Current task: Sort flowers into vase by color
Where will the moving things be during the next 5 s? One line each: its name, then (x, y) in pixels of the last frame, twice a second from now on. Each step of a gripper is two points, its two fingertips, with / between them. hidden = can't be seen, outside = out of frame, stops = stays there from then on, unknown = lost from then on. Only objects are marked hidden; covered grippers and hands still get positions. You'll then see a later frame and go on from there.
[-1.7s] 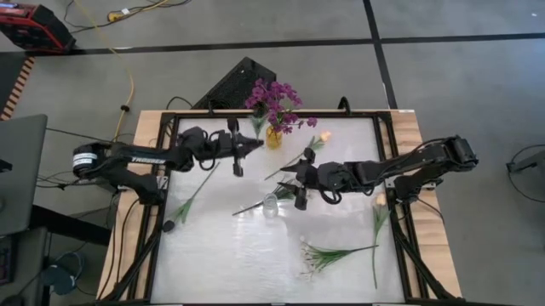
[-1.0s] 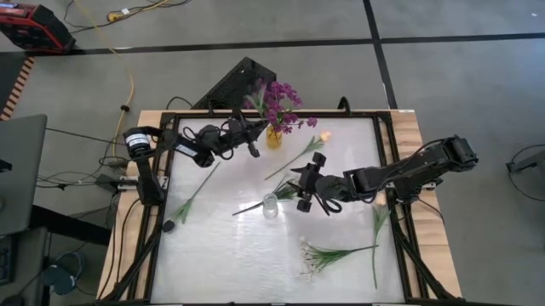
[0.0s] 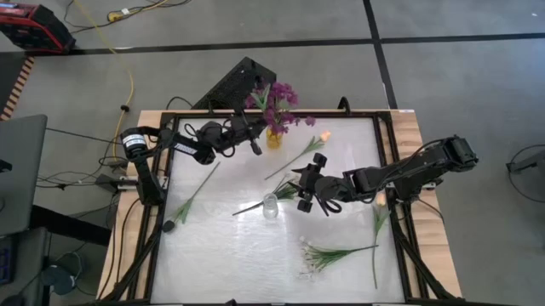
black tulip: (262, 105) (266, 104) (273, 104) (273, 107) (272, 110) (272, 112) stops
black tulip: (189, 201) (189, 201) (189, 201) (189, 201) (189, 201) (189, 201) (189, 201) (189, 201) (189, 201) (201, 197) (222, 192)
robot's left gripper: (270, 118)/(270, 118) (271, 118)/(271, 118) (276, 121)/(276, 121) (276, 123)/(276, 124) (275, 124)/(277, 128) (268, 119)/(270, 124) (247, 134)/(249, 140) (207, 172)/(209, 176) (193, 193)/(196, 196) (195, 199)/(196, 201) (224, 185)/(224, 185)
robot's right gripper: (288, 182)/(292, 171) (288, 182)/(293, 171) (288, 182)/(293, 171) (289, 182)/(293, 171) (289, 182)/(293, 171) (289, 181)/(293, 170) (289, 181)/(293, 170) (289, 179)/(292, 168) (287, 179)/(290, 167) (287, 179)/(290, 168) (278, 183)/(280, 171)

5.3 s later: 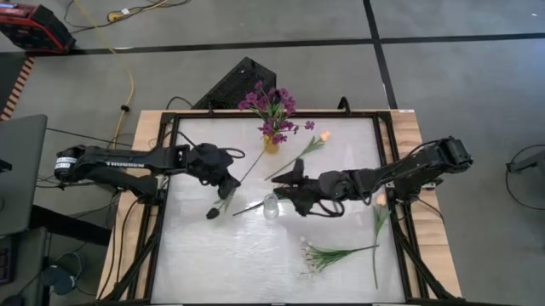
black tulip: (234, 189) (240, 191) (238, 194) (242, 200) (254, 202) (301, 169) (346, 88) (331, 73) (305, 81) (296, 85) (289, 88)
robot's left gripper: (241, 184)/(241, 184) (247, 183)/(247, 183) (246, 186)/(246, 186) (246, 186)/(246, 187) (246, 172)/(246, 176) (243, 158)/(243, 164) (244, 157)/(245, 163) (245, 151)/(246, 157) (234, 140)/(235, 145) (223, 142)/(225, 146) (220, 145)/(221, 148)
robot's right gripper: (273, 189)/(272, 179) (255, 181)/(251, 177) (251, 178)/(249, 176) (250, 180)/(250, 179) (263, 191)/(263, 191) (304, 170)/(304, 170) (343, 98)/(343, 97) (311, 91)/(311, 91) (292, 100)/(292, 100) (291, 105)/(291, 105) (284, 104)/(284, 104)

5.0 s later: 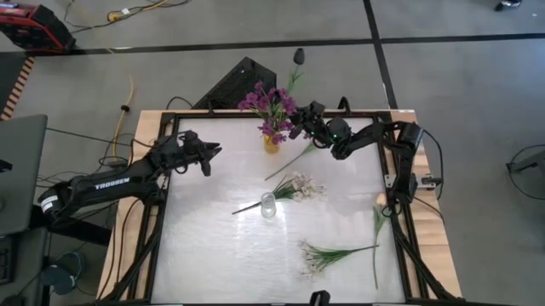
black tulip: (289, 88) (289, 90) (289, 92) (287, 95) (284, 97) (282, 100) (280, 103) (277, 107) stops
robot's left gripper: (220, 145)/(221, 148) (218, 152)/(220, 155) (218, 153)/(219, 156) (217, 155)/(218, 158) (216, 157)/(218, 159) (216, 157)/(218, 159) (216, 157)/(218, 159) (212, 148)/(214, 152) (212, 150)/(214, 152) stops
robot's right gripper: (284, 104)/(284, 104) (283, 106)/(283, 106) (283, 108)/(283, 108) (281, 111)/(281, 111) (279, 114)/(279, 114) (278, 115)/(278, 115) (276, 120)/(276, 119) (275, 121)/(275, 121) (274, 123)/(274, 123) stops

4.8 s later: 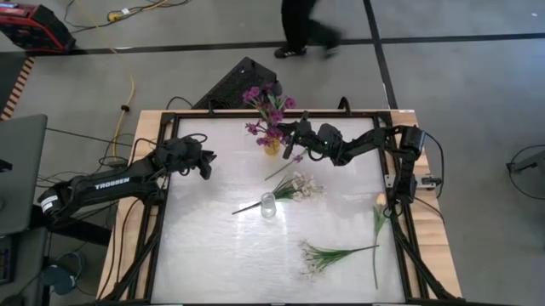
black tulip: (275, 109) (283, 112) (290, 111) (290, 111) (288, 115) (288, 116) (286, 118) stops
robot's left gripper: (214, 153)/(216, 156) (214, 153)/(216, 156) (217, 150)/(218, 153) (217, 152)/(219, 155) (217, 152)/(218, 155) (216, 151)/(218, 154) (217, 154)/(219, 157) (225, 175)/(225, 179) (232, 200)/(230, 205) (242, 201)/(238, 213) (240, 210)/(236, 220)
robot's right gripper: (273, 126)/(274, 124) (278, 129)/(282, 120) (296, 136)/(300, 126) (314, 103)/(317, 99) (310, 86)/(310, 86) (309, 84)/(310, 84) (310, 88)/(310, 88) (308, 154)/(308, 154) (313, 217)/(312, 215) (339, 251)/(339, 241) (355, 261)/(354, 248)

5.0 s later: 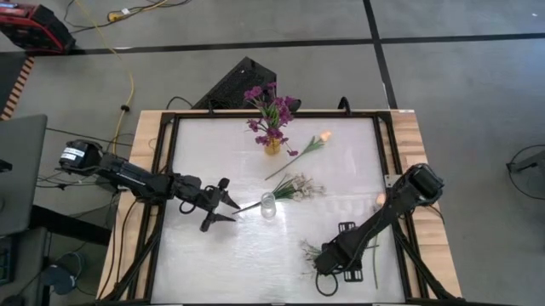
white flower bunch: (332, 256) (328, 250) (320, 240) (299, 220) (284, 199) (279, 183) (281, 184) (275, 191) (267, 197) (261, 202) (261, 202)
robot's left gripper: (240, 210)/(236, 220) (239, 215)/(235, 226) (240, 215)/(236, 226) (242, 209)/(237, 221) (256, 192)/(255, 205) (255, 185)/(255, 198) (253, 182)/(254, 194) (253, 183)/(254, 195) (250, 184)/(251, 196) (243, 188)/(244, 199) (252, 192)/(254, 202)
robot's right gripper: (355, 261)/(354, 248) (354, 255)/(352, 248) (330, 244)/(330, 243) (287, 227)/(287, 226) (269, 206)/(269, 205) (270, 190)/(270, 189) (270, 193)/(270, 191) (273, 198)/(273, 189) (292, 197)/(292, 183) (312, 212)/(312, 197) (320, 230)/(320, 215)

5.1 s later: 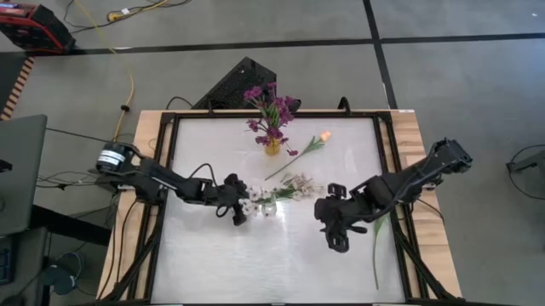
pale pinkish-white flower bunch: (283, 193) (283, 193) (271, 174) (246, 148) (233, 168) (193, 143) (226, 149) (255, 163) (269, 168) (276, 171) (331, 167)
robot's left gripper: (253, 195)/(255, 205) (253, 199)/(254, 204) (242, 186)/(242, 187) (218, 167)/(218, 167) (205, 177)/(205, 178) (189, 166)/(189, 167) (198, 169)/(198, 170) (231, 182)/(231, 182) (241, 178)/(241, 179) (243, 175)/(243, 178) (225, 156)/(226, 167)
robot's right gripper: (321, 232)/(321, 216) (323, 229)/(323, 213) (323, 229)/(324, 213) (324, 228)/(325, 213) (324, 228)/(325, 213) (310, 224)/(309, 207) (260, 192)/(259, 172) (241, 185)/(240, 165) (241, 185)/(239, 165) (239, 175)/(239, 174) (288, 172)/(288, 171)

